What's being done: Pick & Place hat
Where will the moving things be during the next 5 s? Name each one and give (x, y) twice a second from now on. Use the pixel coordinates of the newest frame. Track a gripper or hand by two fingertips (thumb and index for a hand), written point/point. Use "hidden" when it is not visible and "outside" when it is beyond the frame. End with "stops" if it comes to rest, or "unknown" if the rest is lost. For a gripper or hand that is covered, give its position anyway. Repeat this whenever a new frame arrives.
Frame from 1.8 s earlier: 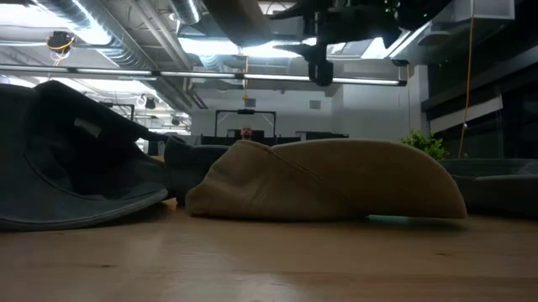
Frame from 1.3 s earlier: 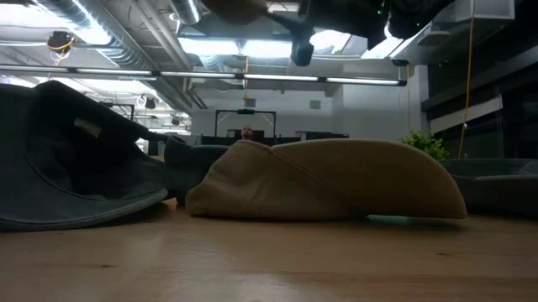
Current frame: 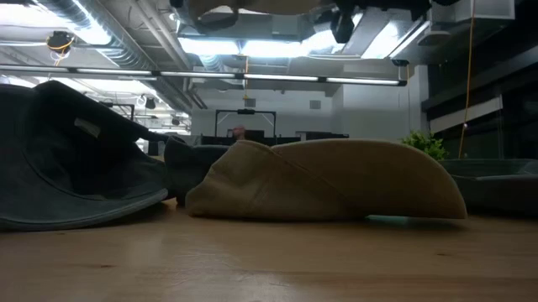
tan baseball cap: (245, 8) (255, 21) (251, 22) (217, 31) (219, 52) (229, 57) (236, 56) (236, 53) (253, 59) (270, 65) (322, 85)
robot's left gripper: outside outside outside outside outside outside outside outside outside stops
robot's right gripper: outside (313, 20)/(313, 25) (315, 9)/(313, 32) (330, 32)/(326, 56) (307, 7)/(305, 27) outside/(273, 10) outside/(242, 16) (238, 3)/(239, 15) (241, 14)/(241, 15) (277, 22)/(277, 23) (321, 50)/(321, 51)

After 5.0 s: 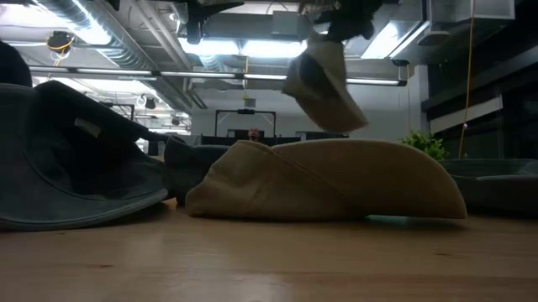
tan baseball cap: (322, 85) (353, 122) (353, 141) (353, 153) (351, 154) (347, 154) stops
robot's left gripper: (243, 2)/outside (243, 5)/outside (243, 6)/outside (243, 7)/outside (243, 7)/outside (243, 7)/outside (243, 7)/outside (243, 7)/outside (243, 6)/outside (240, 18)/outside (231, 33)/(233, 9)
robot's right gripper: (321, 50)/(321, 51) (351, 92)/(351, 92) (352, 114)/(352, 114) (344, 127)/(345, 127) (343, 130)/(344, 130) (339, 129)/(340, 129) (335, 127)/(343, 131) (326, 102)/(335, 109) (319, 69)/(326, 85) (317, 53)/(321, 73) (329, 55)/(330, 75)

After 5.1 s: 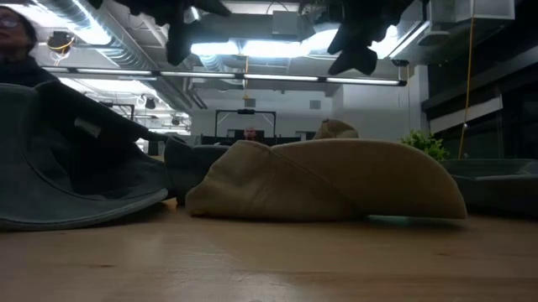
dark blue-gray baseball cap: (248, 172) (248, 172) (248, 172) (248, 172) (248, 172) (251, 171) (256, 170) (259, 169) (260, 169) (260, 169) (253, 174)
robot's left gripper: (226, 41)/(228, 18) (222, 71)/(225, 51) (221, 107)/(225, 91) (220, 108)/(225, 90) (220, 107)/(226, 89) (217, 103)/(222, 82) stops
robot's right gripper: (330, 54)/(330, 74) (335, 54)/(332, 72) (347, 94)/(347, 112) (328, 116)/(335, 134) (309, 126)/(317, 143) (287, 146)/(298, 158) (291, 159)/(303, 169) (289, 158)/(303, 166) (290, 158)/(304, 163) (303, 180)/(315, 186) (299, 185)/(302, 186)

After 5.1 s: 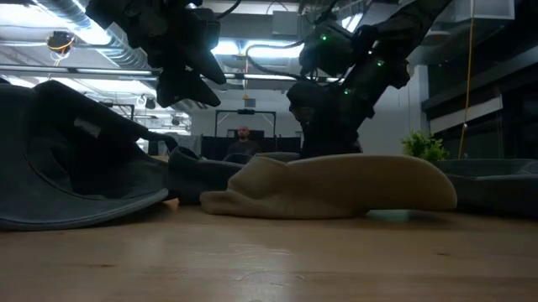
tan baseball cap: (330, 186) (320, 179) (303, 158) (322, 166) (364, 179) (367, 184) (359, 185) stops
dark blue-gray baseball cap: (250, 175) (249, 155) (244, 119) (261, 137) (278, 159) (270, 168) (263, 169) (261, 168) (260, 165) stops
gray baseball cap: (479, 188) (479, 188) (479, 188) (481, 188) (493, 189) stops
robot's left gripper: (216, 104)/(221, 84) (228, 70)/(232, 48) (224, 11)/outside (222, 7)/outside (222, 7)/outside (222, 7)/outside (222, 7)/outside (222, 7)/outside (219, 15)/outside (220, 18)/outside (220, 18)/outside
robot's right gripper: (297, 182)/(298, 183) (292, 143)/(292, 144) (286, 104)/(287, 105) (297, 110)/(298, 111) (326, 146)/(327, 148) (309, 135)/(311, 142) (306, 136)/(308, 142) (303, 139)/(305, 143) (304, 169)/(307, 172) (304, 163)/(304, 163) (286, 92)/(286, 92)

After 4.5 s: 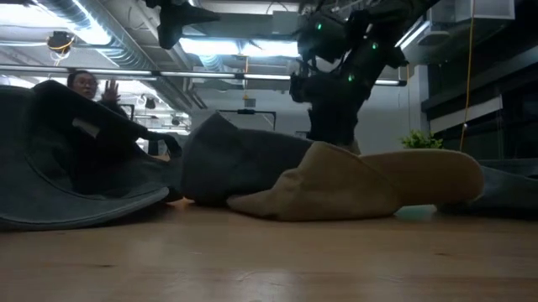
tan baseball cap: (336, 164) hidden hidden hidden hidden hidden hidden hidden hidden hidden (319, 167)
robot's left gripper: (220, 18)/outside (220, 18)/outside (220, 18)/outside (218, 22)/outside (217, 26)/(218, 2) (217, 25)/(218, 2) (217, 27)/(219, 5) stops
robot's right gripper: (304, 163)/(304, 163) (286, 92)/(286, 92) (283, 106)/(285, 111) (308, 156)/(311, 160) (311, 136)/(310, 138) (315, 149)/(316, 154) (317, 162)/(319, 166) (314, 161)/(316, 165) (305, 169)/(308, 174) (305, 169)/(305, 169) (294, 146)/(295, 146)

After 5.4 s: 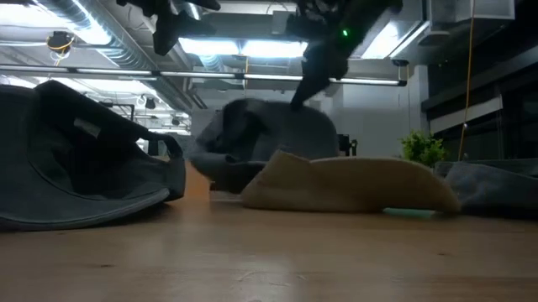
tan baseball cap: (349, 185) (355, 185) (358, 185) (363, 187) (368, 187) (371, 188) (372, 186) (378, 183) (379, 182) (384, 182) (390, 180)
dark blue-gray baseball cap: (264, 145) (266, 118) (273, 137) (269, 135) (260, 133) (263, 133) (277, 134) (285, 146) (285, 150) (279, 152) (275, 154)
human hand: outside outside outside outside outside (103, 85)/(109, 73) outside (10, 69)/(7, 60) outside (24, 75)/(24, 69) (28, 76)/(29, 69)
robot's left gripper: (215, 32)/(218, 11) (214, 34)/(217, 13) (214, 35)/(217, 14) (213, 36)/(217, 13) (213, 36)/(218, 13) (213, 37)/(218, 13) (213, 38)/(218, 15) (212, 38)/(218, 15) (212, 38)/(218, 15) (215, 69)/(222, 50) (226, 113)/(233, 101)
robot's right gripper: (292, 107)/(292, 107) (290, 78)/(290, 78) (300, 101)/(299, 101) (293, 88)/(292, 87) (288, 83)/(288, 82) (290, 88)/(290, 88) (303, 82)/(303, 81) (323, 111)/(323, 110) (321, 112)/(322, 111) (314, 110)/(314, 109) (313, 114)/(313, 114)

